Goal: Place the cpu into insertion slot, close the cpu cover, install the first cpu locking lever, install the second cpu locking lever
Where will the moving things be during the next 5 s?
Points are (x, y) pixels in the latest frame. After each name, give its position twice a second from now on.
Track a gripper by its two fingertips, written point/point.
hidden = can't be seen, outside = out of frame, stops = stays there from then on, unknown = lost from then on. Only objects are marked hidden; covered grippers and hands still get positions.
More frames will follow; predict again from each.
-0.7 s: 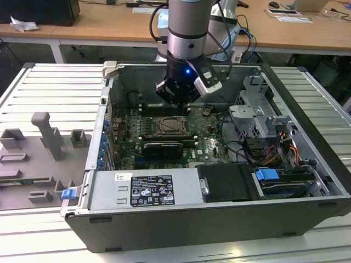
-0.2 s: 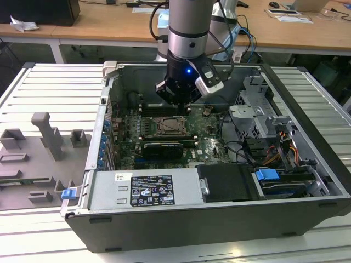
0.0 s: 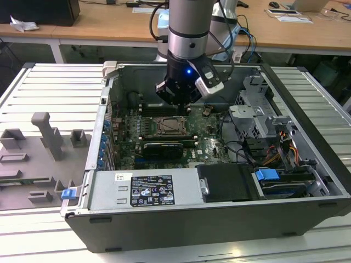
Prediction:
gripper: (180, 115)/(180, 115) (180, 118)/(180, 118) (180, 123)/(180, 123) (179, 126)/(179, 126) (177, 128)/(177, 128) (167, 133)/(167, 133) (166, 134)/(165, 134) (162, 134)/(162, 134) (160, 134)/(160, 134) stops

